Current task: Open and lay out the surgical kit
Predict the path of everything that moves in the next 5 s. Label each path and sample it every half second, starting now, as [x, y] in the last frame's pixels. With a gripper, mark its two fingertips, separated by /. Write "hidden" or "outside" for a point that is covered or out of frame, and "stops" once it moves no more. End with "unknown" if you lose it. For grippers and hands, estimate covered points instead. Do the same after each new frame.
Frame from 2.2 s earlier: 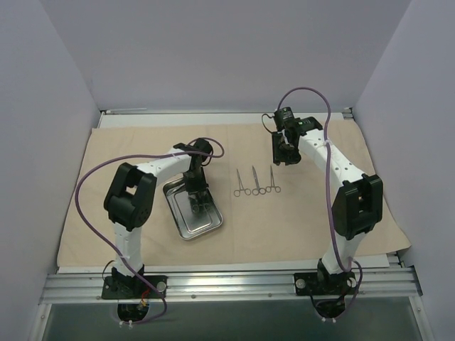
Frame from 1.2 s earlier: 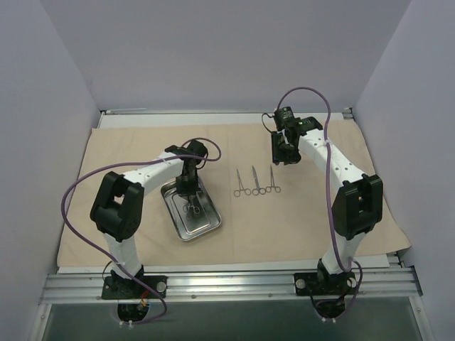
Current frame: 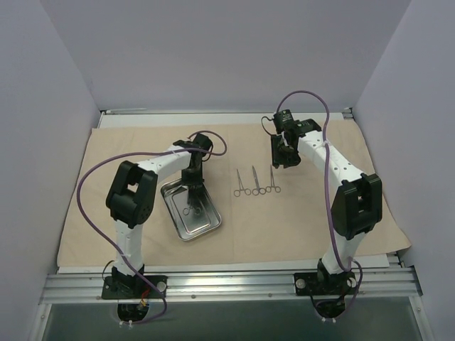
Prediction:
ring-handled forceps: [192, 203] [192, 202] [192, 199] [193, 194] [201, 188] [210, 181] [213, 181] [215, 181] [269, 178] [286, 181] [290, 182]
robot's left gripper: [189, 189]/[195, 188] [190, 185]/[194, 184] [191, 184]/[191, 184] [191, 175]/[191, 175] [197, 165]/[197, 165] [204, 159]/[204, 159] [206, 159]/[206, 159] [197, 157]/[204, 154] [180, 164]/[188, 162] [181, 171]/[189, 168] [182, 172]/[190, 169]
robot's right gripper: [278, 167]/[283, 167] [277, 169]/[283, 169] [276, 169]/[281, 169] [249, 163]/[255, 163] [215, 168]/[223, 166] [209, 170]/[216, 167] [206, 175]/[211, 173] [210, 177]/[210, 177] [267, 172]/[268, 172] [285, 175]/[286, 175] [288, 176]/[289, 176]

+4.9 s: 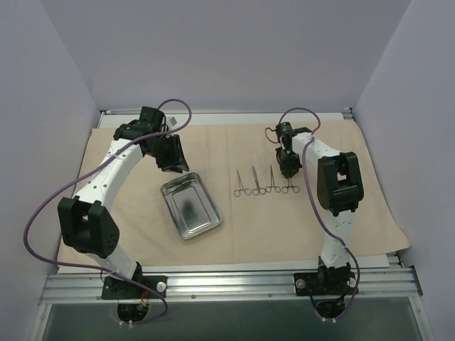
robot's left gripper: [182, 171]/[189, 169] [179, 181]/[188, 181] [179, 184]/[179, 184] [175, 181]/[175, 181] [175, 184]/[175, 184] [182, 186]/[182, 186] [186, 182]/[190, 183] [188, 184]/[193, 186] [186, 184]/[192, 187] [185, 181]/[191, 183] [188, 180]/[194, 183]
robot's right gripper: [288, 177]/[289, 177] [282, 173]/[292, 172] [284, 158]/[296, 157] [286, 166]/[297, 165] [285, 168]/[296, 167] [284, 169]/[295, 169] stops

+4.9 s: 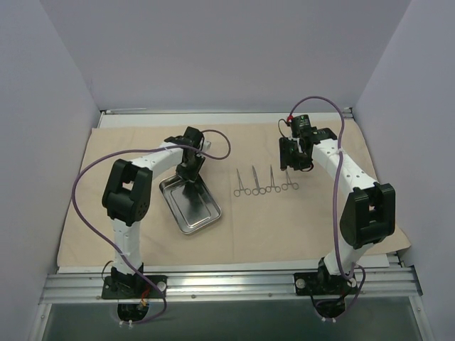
thin steel tweezers: [200, 197] [192, 194] [188, 193] [184, 194] [201, 185] [220, 173] [227, 166] [254, 160] [293, 170] [298, 173] [301, 175]
robot's left gripper: [187, 180]/[193, 182] [194, 183]/[196, 184] [196, 185]/[196, 185] [188, 190]/[188, 190] [205, 177]/[205, 177] [225, 160]/[225, 160] [228, 152]/[228, 152] [207, 150]/[213, 146] [185, 167]/[193, 165] stops
robot's right gripper: [283, 170]/[293, 169] [283, 170]/[293, 169] [284, 169]/[293, 169] [273, 165]/[282, 165] [234, 168]/[246, 167] [218, 168]/[226, 167] [220, 169]/[222, 169] [244, 163]/[245, 163] [294, 174]/[295, 174] [300, 176]/[301, 176] [301, 179]/[301, 179]

